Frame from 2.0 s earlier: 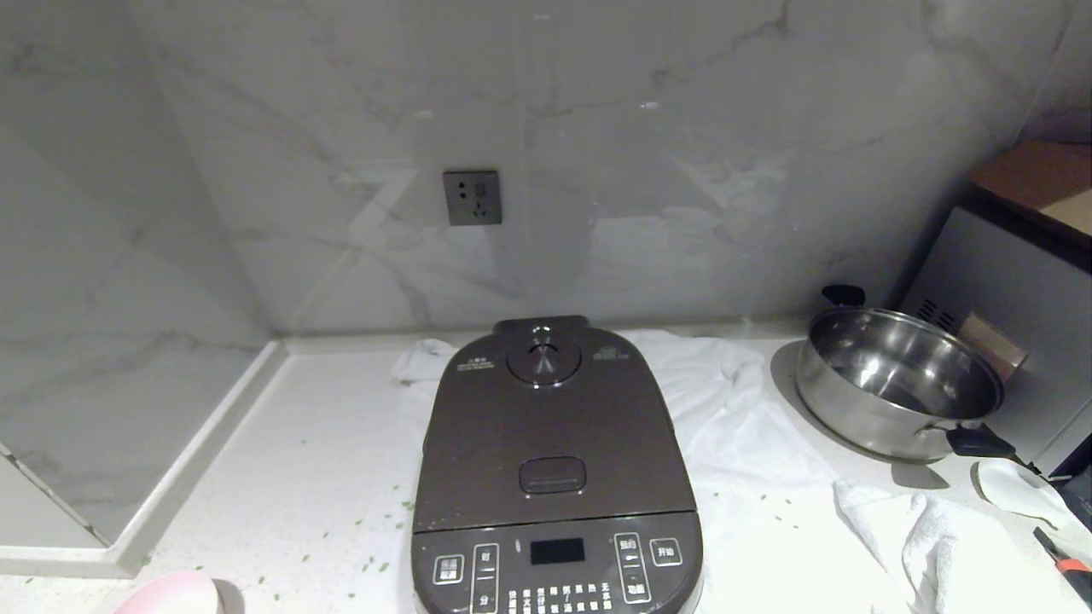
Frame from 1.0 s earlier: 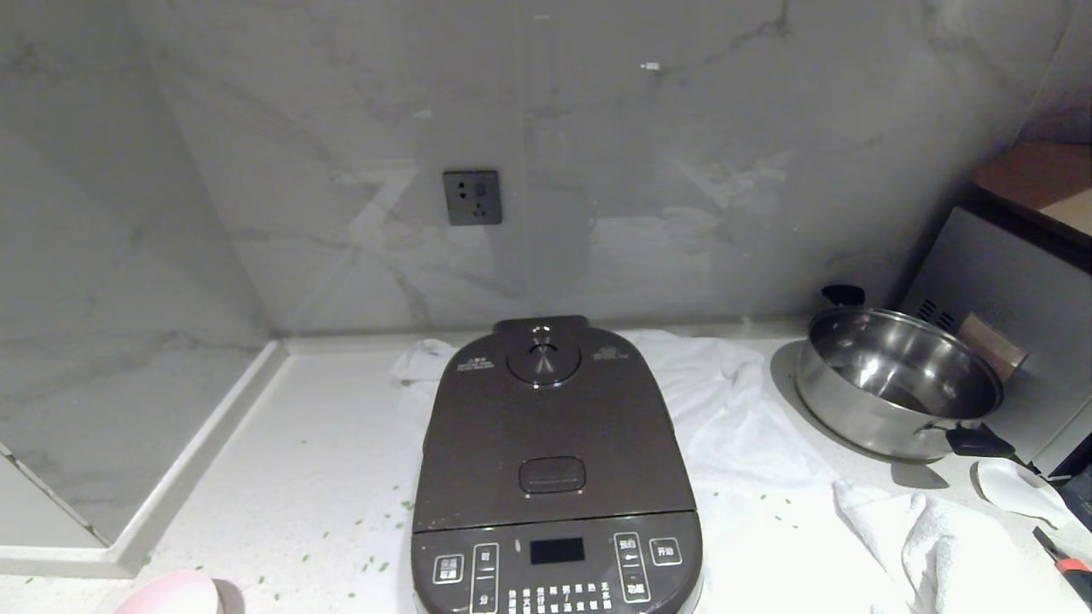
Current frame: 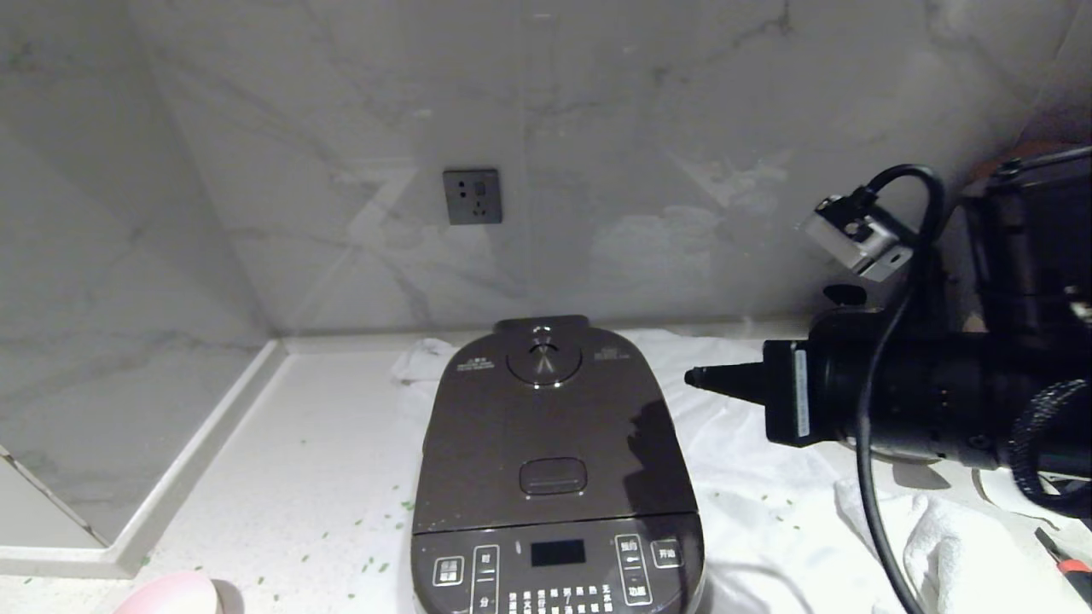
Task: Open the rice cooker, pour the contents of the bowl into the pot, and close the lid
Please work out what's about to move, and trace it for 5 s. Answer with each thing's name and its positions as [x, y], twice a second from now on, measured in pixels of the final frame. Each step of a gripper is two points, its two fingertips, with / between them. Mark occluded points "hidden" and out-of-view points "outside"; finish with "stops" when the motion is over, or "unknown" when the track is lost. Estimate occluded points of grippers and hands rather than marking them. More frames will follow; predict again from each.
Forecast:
dark gray rice cooker lid: [553, 430] [553, 430] [553, 430] [553, 430] [553, 430] [553, 430] [553, 430] [553, 430] [553, 430] [550, 420] [543, 359]
robot's right gripper: [694, 379]/[695, 379] [638, 470]/[640, 470] [585, 496]/[587, 495] [575, 469]/[576, 469] [565, 470]/[567, 469] [536, 456]/[538, 455] [525, 457]/[527, 456] [529, 470]/[531, 469] [537, 490]/[539, 490] [542, 483]/[544, 483] [553, 412]/[555, 412]

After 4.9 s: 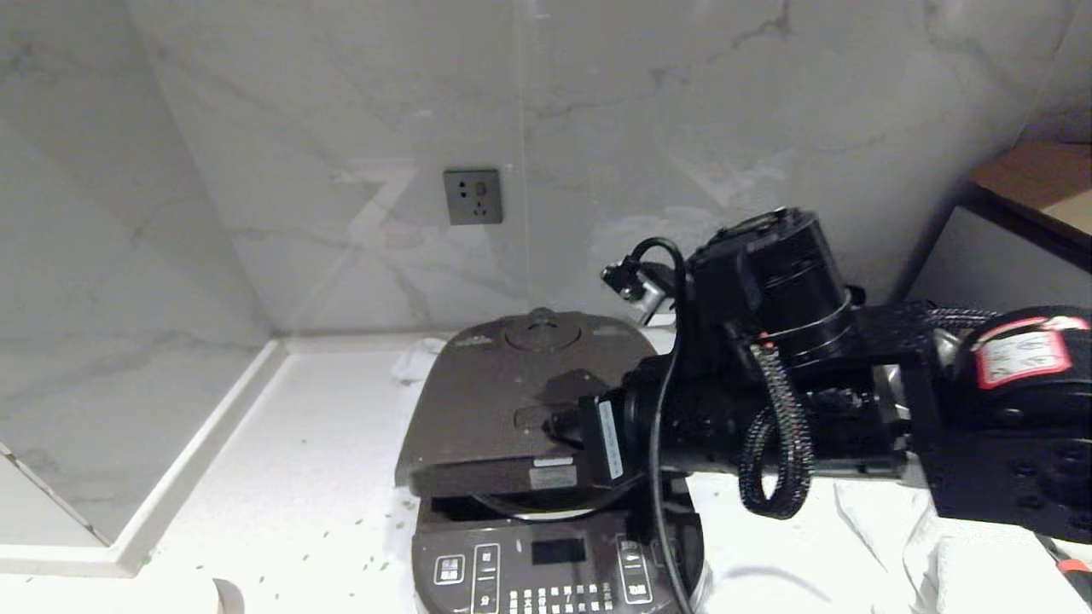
dark gray rice cooker lid: [546, 408] [536, 260] stops
robot's right gripper: [549, 433]/[551, 433] [565, 305]/[566, 304] [643, 290]/[644, 289] [842, 300]/[844, 300] outside outside/[907, 196] outside outside outside stops

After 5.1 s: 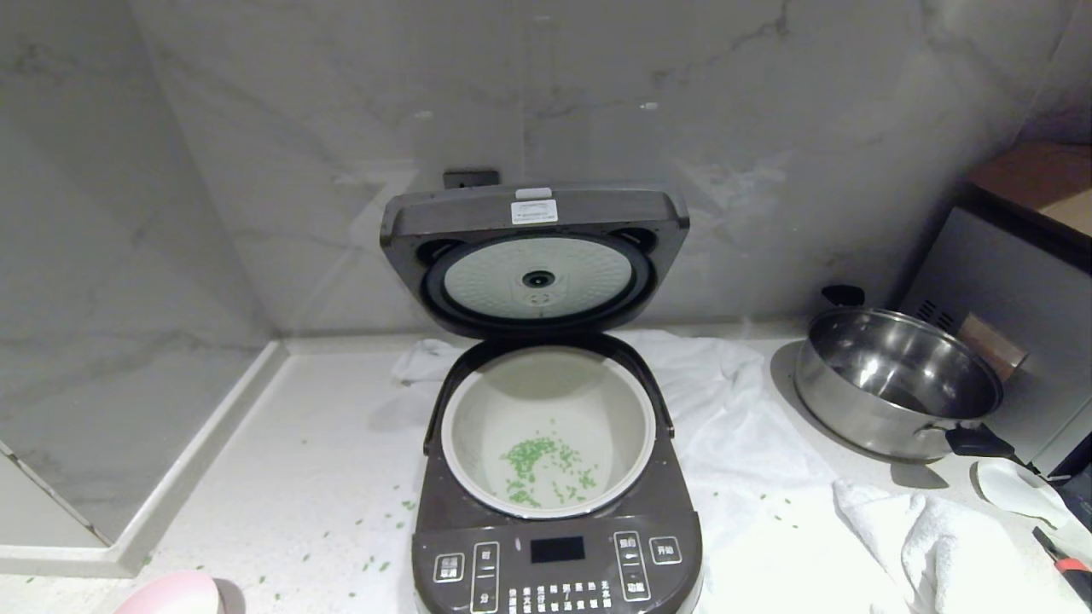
dark gray rice cooker lid: [536, 256] [536, 256] [534, 238] [531, 212] [531, 205] [627, 206] [864, 221] [1049, 276] [1072, 312] [1084, 356] [1088, 377]
chrome faucet handle: hidden hidden hidden hidden hidden hidden [26, 455] [208, 383] [273, 368] [258, 390] [244, 404]

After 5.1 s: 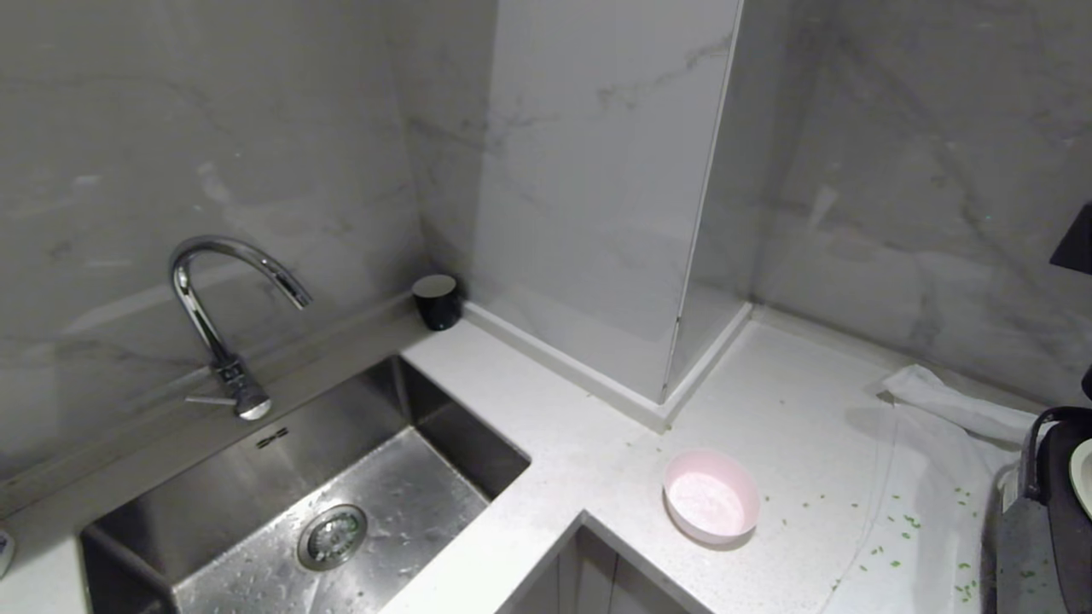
robot's left gripper: outside outside outside outside [54, 514]/[58, 514] [222, 399]/[225, 398] [214, 420]/[217, 418] [169, 430]/[219, 403] [163, 431]/[228, 392] [162, 424]/[229, 380] [173, 418]/[210, 393]

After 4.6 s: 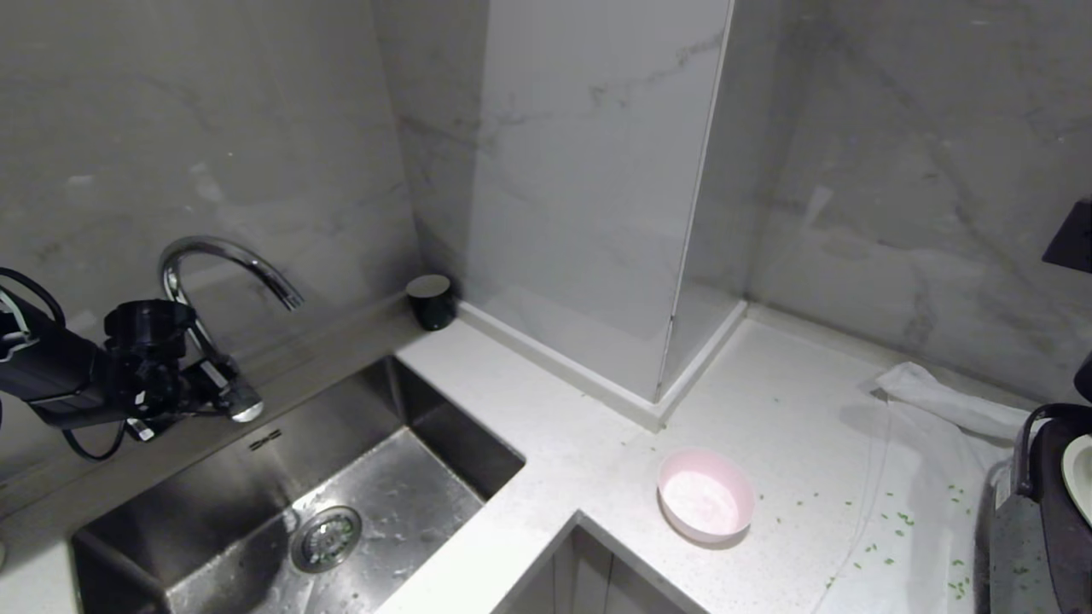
robot's left gripper: [162, 425]/[229, 381] [175, 416]/[204, 396] [178, 409]/[187, 403] [179, 413]/[188, 407] stops

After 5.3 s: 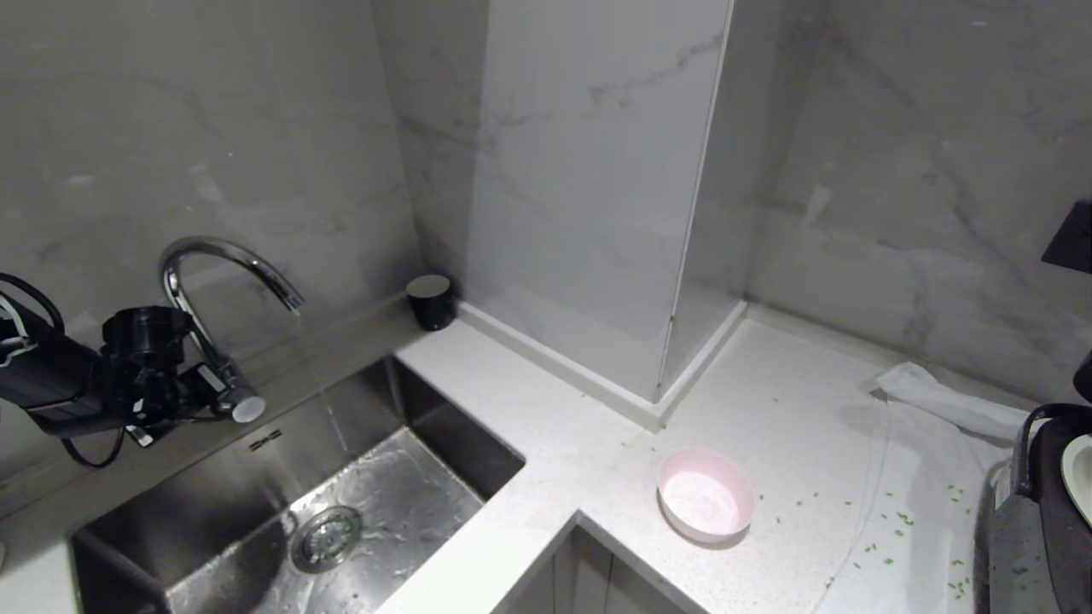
robot's left gripper: [184, 419]/[196, 411] [166, 430]/[214, 398] [150, 427]/[216, 383] [169, 453]/[249, 407] [203, 470]/[269, 452] [210, 472]/[213, 472] [202, 484]/[205, 485] [130, 501]/[134, 501] [59, 505]/[63, 505] [55, 610]/[59, 611] outside

